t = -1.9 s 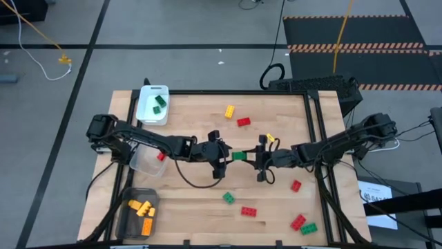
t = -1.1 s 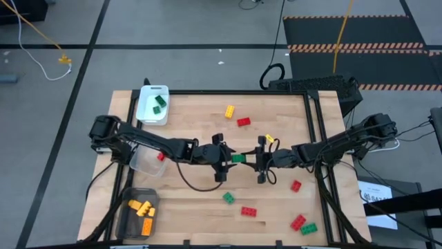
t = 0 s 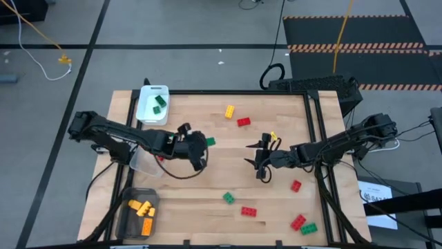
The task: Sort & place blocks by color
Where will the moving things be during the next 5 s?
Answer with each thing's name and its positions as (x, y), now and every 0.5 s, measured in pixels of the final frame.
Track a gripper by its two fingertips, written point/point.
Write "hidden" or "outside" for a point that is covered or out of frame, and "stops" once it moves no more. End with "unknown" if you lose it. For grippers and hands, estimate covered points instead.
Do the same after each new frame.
green block: (208, 142) hidden hidden hidden (161, 107) hidden hidden hidden hidden hidden (159, 112)
robot's left gripper: (204, 141)/(207, 147) (174, 139)/(177, 143) (156, 139)/(161, 143) (150, 116)/(155, 119) (149, 103)/(155, 105) (148, 99)/(156, 103) (163, 97)/(174, 103) (197, 112)/(205, 121) (212, 112)/(220, 119) (219, 109)/(228, 115) (219, 93)/(229, 101)

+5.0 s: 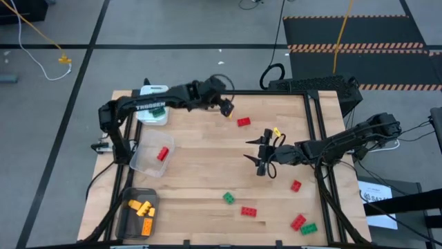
long yellow block: (229, 111) (229, 111) (229, 111) (229, 112) (228, 112) (227, 112) (226, 112) (225, 113) hidden hidden (218, 100)
robot's left gripper: (219, 93)/(229, 101) (221, 94)/(231, 101) (225, 100)/(234, 107) (222, 108)/(232, 114) (222, 107)/(231, 113) (222, 108)/(231, 114) (218, 110)/(227, 117) (220, 110)/(227, 117) (218, 110)/(222, 115) (220, 100)/(224, 104) (203, 101)/(207, 106)
robot's right gripper: (243, 154)/(246, 142) (249, 150)/(252, 138) (251, 151)/(254, 139) stops

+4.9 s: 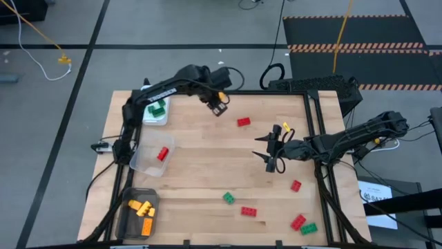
long yellow block: (222, 95) (206, 116) (192, 144) (180, 174) (157, 190) (144, 201) hidden hidden (139, 221) (142, 215) (142, 215)
dark plastic container: (137, 214) (137, 214) (137, 214) (137, 214) (137, 214) (137, 214) (137, 214) (137, 214) (143, 210) (148, 205) (148, 205)
robot's left gripper: (209, 98)/(213, 103) (194, 118)/(198, 123) (181, 144)/(185, 150) (172, 175)/(176, 180) (152, 197)/(157, 201) (131, 217)/(137, 220) (126, 222)/(134, 227) (135, 209)/(145, 217) (177, 179)/(182, 188) (184, 167)/(190, 175) (172, 151)/(179, 158)

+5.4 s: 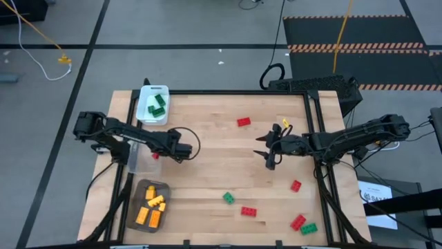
dark plastic container: (148, 205) (148, 205) (147, 206) (142, 207) stops
robot's left gripper: (163, 144)/(170, 149) (184, 153)/(191, 160) (193, 187)/(198, 195) (159, 200)/(164, 208) (169, 197)/(173, 207) (204, 164)/(207, 175) (230, 131)/(232, 141) (232, 123)/(234, 133) (224, 111)/(226, 120) (215, 107)/(218, 116) (214, 115)/(216, 124)
robot's right gripper: (253, 151)/(255, 140) (253, 151)/(256, 140) (253, 153)/(255, 143) (253, 153)/(255, 143) (253, 153)/(255, 142) (253, 150)/(255, 140) (250, 138)/(252, 128) (247, 130)/(247, 121) (244, 127)/(244, 117) (245, 127)/(245, 120) (244, 128)/(244, 123)

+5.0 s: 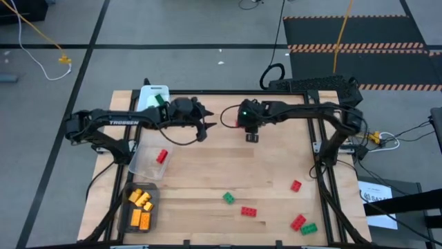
long red block: (242, 123) (234, 128) (228, 132) (226, 132) (224, 132) (223, 130) (210, 125) (181, 133) (162, 143) hidden hidden
robot's left gripper: (214, 115)/(216, 124) (222, 124)/(223, 135) (225, 130)/(225, 141) (225, 127)/(226, 140) (224, 128)/(225, 135) (224, 127)/(225, 133) (210, 120)/(212, 126) (176, 133)/(179, 138) (157, 145)/(162, 150) (150, 142)/(163, 152) (184, 140)/(190, 151)
robot's right gripper: (244, 128)/(244, 123) (234, 136)/(234, 130) (229, 136)/(230, 130) (227, 138)/(227, 132) (227, 137)/(228, 132) (226, 138)/(227, 130) (237, 136)/(239, 127) (247, 142)/(249, 134) (252, 144)/(255, 136) (256, 149)/(258, 140) (268, 171)/(269, 163)

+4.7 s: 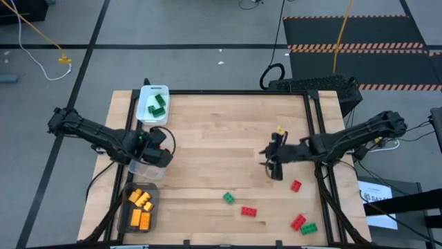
short red block: (296, 186) (296, 186) hidden hidden hidden (265, 183) (266, 183) (265, 183) (260, 179) (241, 163) (231, 153)
robot's left gripper: (158, 141)/(168, 151) (197, 137)/(202, 151) (205, 129)/(210, 143) (208, 130)/(213, 143) (208, 130)/(213, 143) (208, 129)/(214, 143) (208, 130)/(213, 143) (209, 131)/(214, 145) (209, 132)/(214, 146) (216, 139)/(218, 154) (227, 148)/(227, 163)
robot's right gripper: (259, 163)/(259, 154) (277, 184)/(276, 176) (301, 194)/(298, 186) (301, 190)/(296, 182) (283, 185)/(282, 180) (268, 183)/(268, 183) (268, 190)/(265, 185) (267, 191)/(262, 177) (263, 184)/(262, 179) (235, 163)/(235, 157) (230, 154)/(230, 148)

